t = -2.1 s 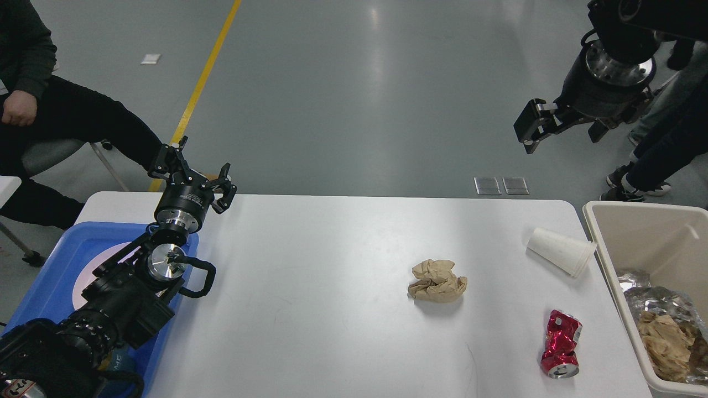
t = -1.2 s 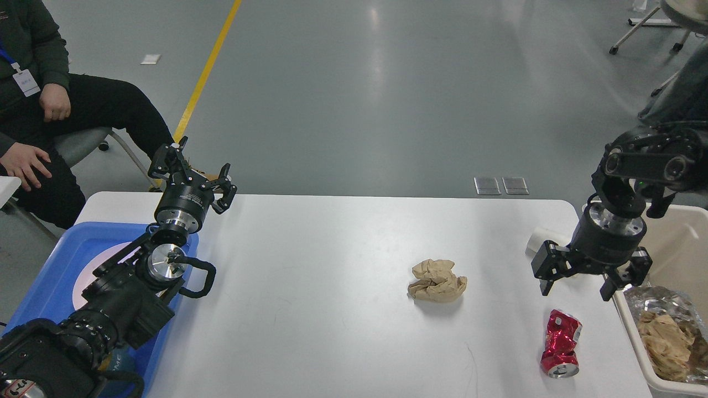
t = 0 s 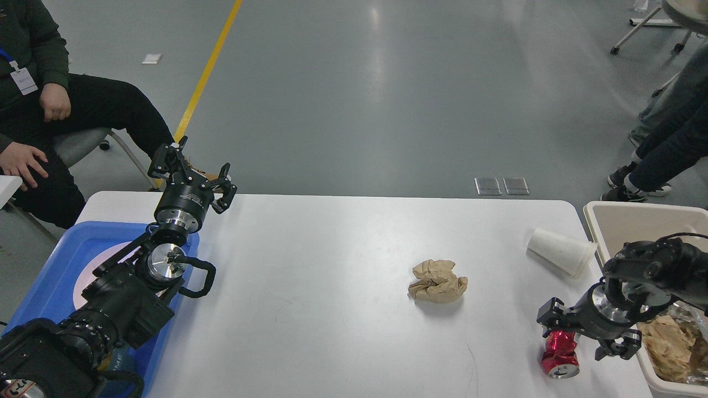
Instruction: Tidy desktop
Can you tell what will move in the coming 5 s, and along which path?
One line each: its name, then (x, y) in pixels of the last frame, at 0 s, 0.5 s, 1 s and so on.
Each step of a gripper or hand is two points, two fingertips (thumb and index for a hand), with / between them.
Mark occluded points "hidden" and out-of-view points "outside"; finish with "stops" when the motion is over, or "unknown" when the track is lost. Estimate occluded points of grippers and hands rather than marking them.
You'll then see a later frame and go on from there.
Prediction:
crushed red can: (561, 344) (561, 344) (581, 298) (609, 234) (638, 171) (704, 185) (677, 221) hidden hidden hidden (686, 327)
robot's right gripper: (544, 334)/(592, 354) (539, 338)/(578, 355) (557, 359)/(557, 359) (583, 318)/(583, 318) (620, 167)/(620, 167) (703, 175)/(703, 175) (659, 239)/(659, 239) (670, 281)/(670, 281) (705, 315)/outside (676, 307)/outside outside

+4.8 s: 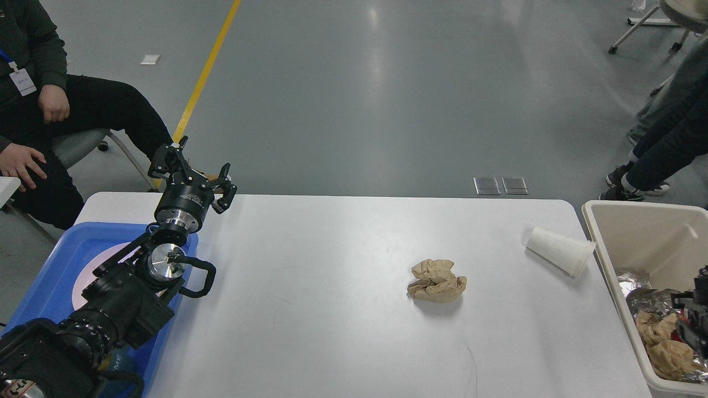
crumpled brown paper ball: (438, 282) (438, 282) (438, 282) (438, 282) (438, 282) (438, 282) (438, 282) (438, 283) (443, 290) (496, 243) (604, 126)
robot's right gripper: (703, 287)/outside outside (605, 122)/(673, 107) (490, 91)/(551, 84) (485, 186)/(541, 179) (439, 246)/(487, 238) (424, 256)/(469, 255) (413, 276)/(455, 278) (442, 295)/(442, 295) (471, 267)/(471, 267) (586, 123)/(586, 123)

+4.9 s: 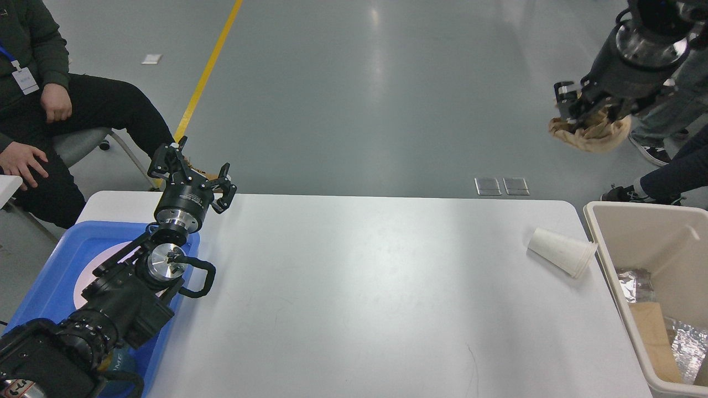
crumpled brown paper ball: (591, 127) (679, 122) hidden hidden hidden hidden hidden (669, 370) stops
robot's right gripper: (571, 137)/(571, 137) (671, 118)/(671, 118) outside outside (672, 329)/outside (669, 323)/outside (699, 244)/outside (581, 131)/(649, 119) (507, 108)/(572, 92) (610, 173)/(676, 163) (571, 221)/(622, 216)

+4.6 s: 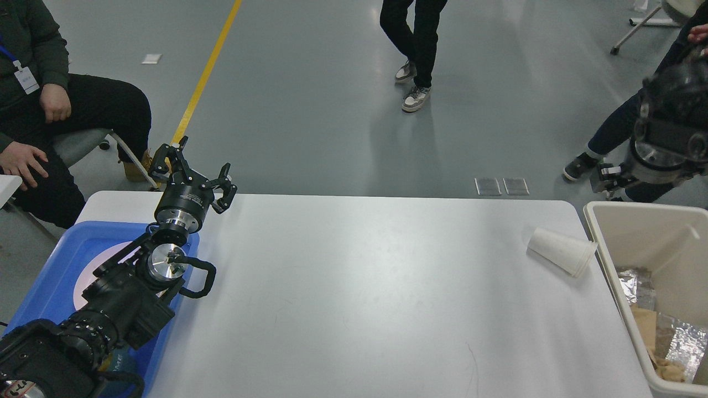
white paper cup: (562, 252) (562, 252) (562, 252) (562, 252) (562, 252) (562, 252) (562, 252) (575, 242) (577, 249) (575, 271) (570, 285)
human hand: (690, 32)/(692, 41) (682, 24)/(686, 32) (675, 16)/(679, 23) outside outside outside outside (579, 88)/(576, 106) (577, 155)/(579, 176) (569, 198)/(566, 226) (560, 225)/(551, 258)
robot's right gripper: (609, 192)/(670, 183) (559, 230)/(608, 224) (532, 247)/(580, 249) (532, 246)/(572, 226) (544, 268)/(574, 238) (555, 270)/(591, 247) (556, 270)/(596, 252) (585, 265)/(633, 256) (583, 265)/(630, 257) (597, 261)/(647, 255) (613, 257)/(667, 261)

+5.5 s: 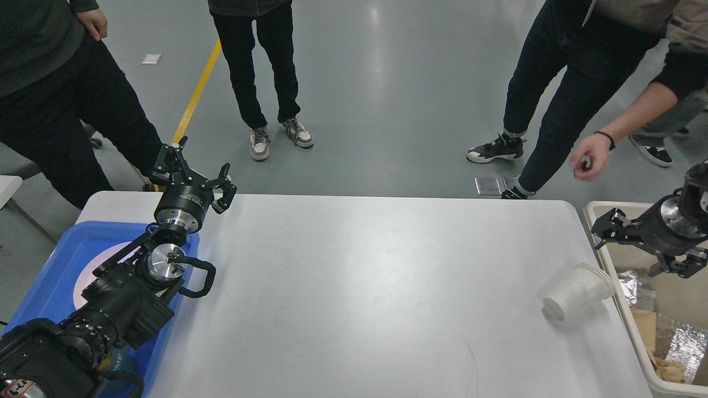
human hand: (575, 167)/(580, 177) (635, 59)/(631, 67) outside outside outside outside outside outside outside outside outside
robot's right gripper: (597, 245)/(647, 270) (564, 268)/(609, 293) (553, 274)/(595, 300) (557, 279)/(598, 305) (618, 219)/(682, 233) (564, 48)/(637, 49) (552, 48)/(625, 47) (598, 198)/(660, 198) (578, 259)/(630, 269) (574, 268)/(619, 292) (562, 276)/(602, 303)

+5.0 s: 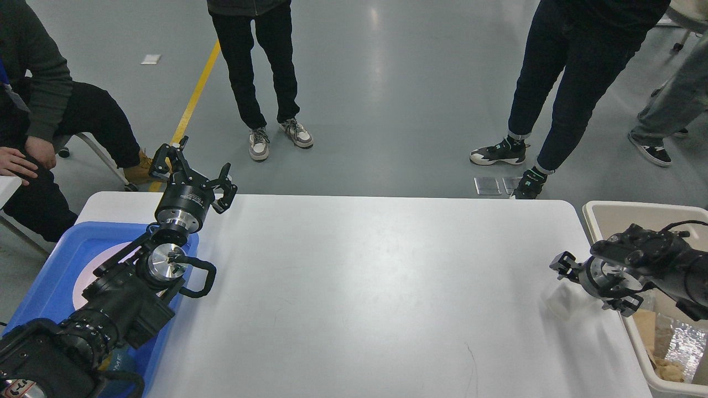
white paper cup: (580, 291) (577, 293) (574, 295) (568, 288) (599, 249) (663, 168) (690, 131) hidden hidden hidden hidden
robot's right gripper: (561, 276)/(602, 303) (565, 285)/(591, 302) (559, 290)/(581, 304) (546, 280)/(570, 292) (574, 254)/(601, 267) (644, 163)/(681, 174) (668, 103)/(706, 115) outside outside (685, 349)/outside (650, 351)/(706, 363)

